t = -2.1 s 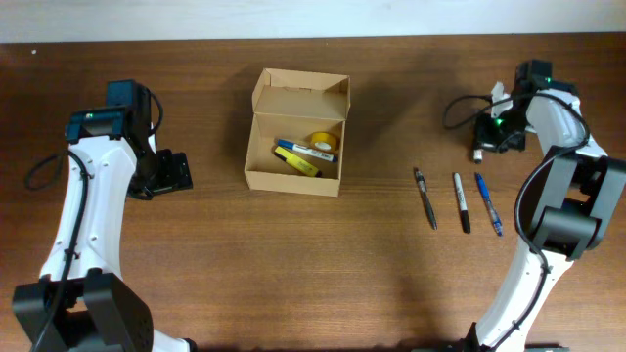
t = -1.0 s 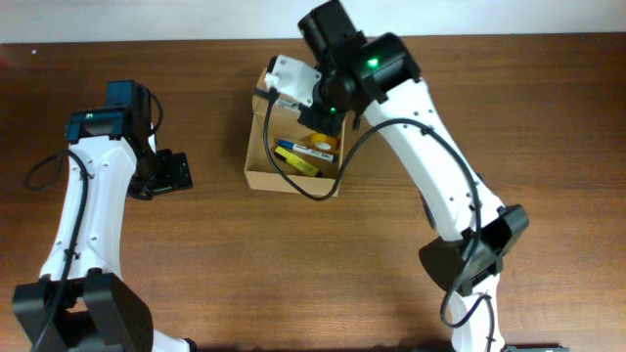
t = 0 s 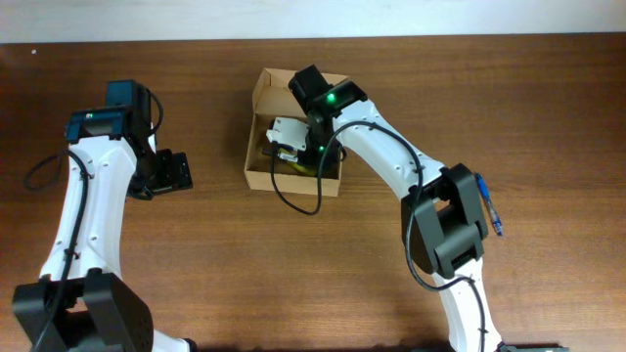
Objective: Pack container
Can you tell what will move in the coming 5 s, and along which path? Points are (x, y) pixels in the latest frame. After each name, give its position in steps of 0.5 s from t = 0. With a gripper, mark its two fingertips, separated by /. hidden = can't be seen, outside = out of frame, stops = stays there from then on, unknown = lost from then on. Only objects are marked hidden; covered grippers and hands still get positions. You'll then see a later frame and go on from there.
thick black and white marker: (292, 157) (304, 164) (307, 172) (306, 176) (306, 176) (306, 176) (306, 176) hidden hidden hidden hidden
black ballpoint pen: hidden (425, 198) (425, 198) (425, 198) (425, 198) (425, 198) (429, 198) (437, 116) hidden (313, 126) (301, 137)
robot's right gripper: (306, 165)/(308, 158) (301, 134)/(313, 111) (415, 67)/(447, 48) (420, 175)/(450, 168) (415, 193)/(440, 189) (418, 198)/(427, 196) (429, 195)/(429, 195) (439, 105)/(439, 105) (350, 97)/(350, 96) (325, 124)/(325, 124) (285, 136)/(285, 136)

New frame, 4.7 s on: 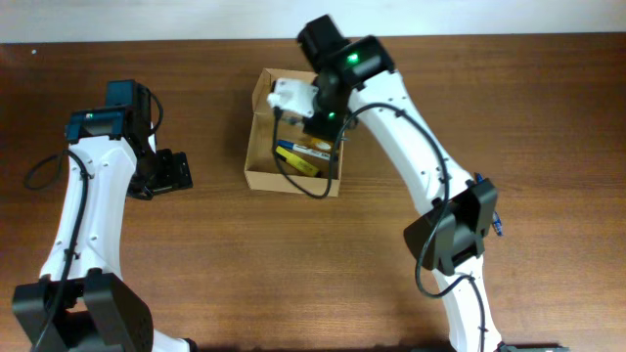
black ballpoint pen: (313, 126) (293, 145) (292, 162) hidden hidden hidden hidden hidden hidden hidden hidden
slim grey marker with black cap: hidden (462, 202) (462, 202) (462, 202) (462, 202) (461, 203) (458, 203) (463, 204) (450, 147) (436, 73) hidden
robot's right gripper: (307, 130)/(307, 129) (288, 146)/(288, 146) (289, 169)/(291, 151) (295, 135)/(303, 106) (464, 85)/(498, 68) (447, 190)/(474, 187) (448, 203)/(464, 202) (464, 202)/(464, 202) (461, 147)/(461, 147) (354, 66)/(354, 65) (286, 114)/(286, 113)

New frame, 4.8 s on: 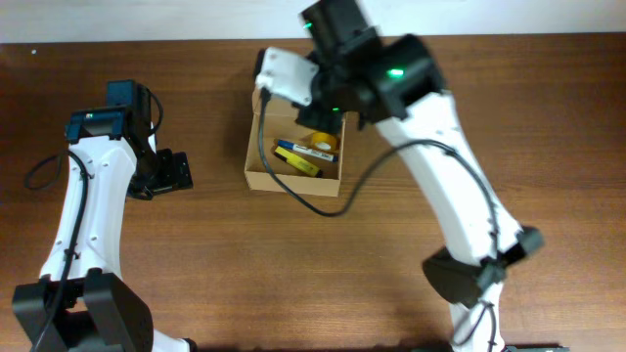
blue ballpoint pen: hidden hidden (488, 203) (488, 203) (488, 203) (488, 203) (488, 204) (490, 204) (460, 131) hidden hidden
robot's right gripper: (295, 103)/(295, 103) (288, 135)/(288, 135) (298, 169)/(300, 156) (299, 139)/(307, 113) (477, 67)/(508, 58) (480, 171)/(508, 171) (476, 201)/(498, 196) (487, 204)/(488, 204) (461, 136)/(461, 136) (334, 95)/(334, 94) (294, 145)/(294, 145)

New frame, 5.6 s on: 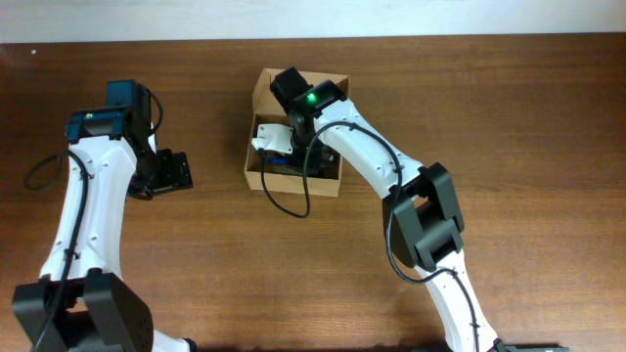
cardboard box with lid: (297, 133) (298, 134) (298, 135) (298, 135) (298, 135) (301, 135) (312, 134) (319, 133) stops
slim grey marker with black cap: (297, 174) (296, 174) (296, 175) (295, 175) (295, 175) (298, 175) (313, 174) (322, 174) stops
blue ballpoint pen: (294, 163) (294, 166) (294, 169) (294, 170) (294, 170) (297, 170) (311, 170) (319, 170) stops
yellow tape roll: hidden hidden (325, 146) (325, 146) (325, 146) (327, 145) (336, 140) stops
yellow highlighter: hidden hidden (299, 161) (299, 161) (299, 161) (302, 161) (314, 159) (321, 158) stops
white marker with blue cap: (307, 151) (308, 152) (308, 153) (308, 154) (308, 154) (310, 153) (319, 151) (324, 150) stops
robot's left gripper: (130, 201)/(182, 187) (130, 201)/(182, 187) (130, 201)/(182, 187) (133, 186)/(184, 172) (185, 146)/(185, 146) (241, 166)/(241, 166) (274, 167)/(274, 167) (246, 134)/(246, 134) (263, 126)/(263, 126) (265, 117)/(265, 117) (272, 114)/(272, 114)
robot's right gripper: (295, 163)/(295, 163) (296, 178)/(300, 156) (299, 114)/(314, 78) (475, 52)/(525, 50) (479, 125)/(479, 126) (441, 133)/(441, 133) (441, 129)/(441, 129) (416, 113)/(416, 113) (393, 103)/(393, 104) (373, 114)/(373, 114) (368, 112)/(368, 112)

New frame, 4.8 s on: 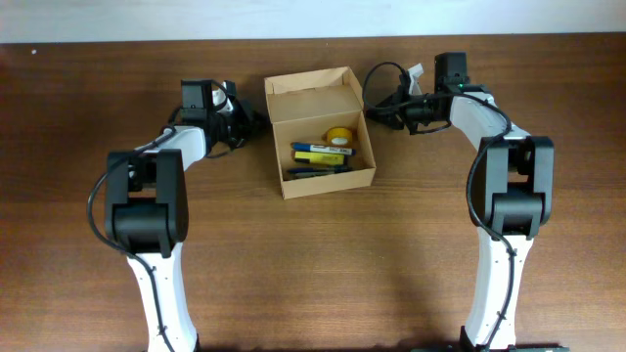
cardboard box with lid: (319, 133) (319, 129) (319, 127) (321, 136) (323, 145) (325, 153) stops
robot's left gripper: (271, 119)/(271, 119) (274, 102)/(274, 102) (272, 87)/(272, 87) (274, 59)/(274, 59) (296, 75)/(296, 75) (284, 97)/(284, 97) (304, 137)/(304, 137) (294, 144)/(294, 144) (295, 156)/(295, 156) (267, 132)/(267, 132) (200, 66)/(200, 66)
robot's right gripper: (368, 113)/(368, 113) (366, 107)/(366, 107) (363, 94)/(363, 94) (360, 67)/(360, 67) (347, 73)/(347, 73) (351, 100)/(351, 100) (376, 125)/(376, 125) (369, 156)/(369, 156) (368, 164)/(368, 164) (407, 95)/(407, 95) (513, 33)/(513, 33)

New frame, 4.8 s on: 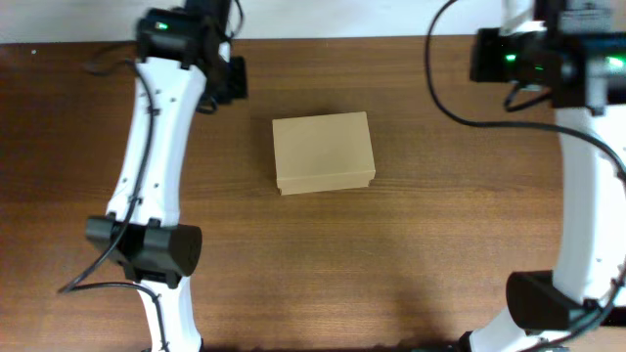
robot's left gripper: (222, 91)/(222, 91) (161, 33)/(180, 32) (109, 32)/(187, 27) stops
robot's right gripper: (486, 50)/(486, 50) (564, 24)/(614, 24) (549, 44)/outside (536, 71)/(623, 70) (536, 72)/(624, 71) (525, 148)/(607, 147) (477, 197)/(541, 196) (472, 201)/(530, 205) (472, 206)/(527, 215) (468, 212)/(520, 222) (466, 213)/(518, 223)

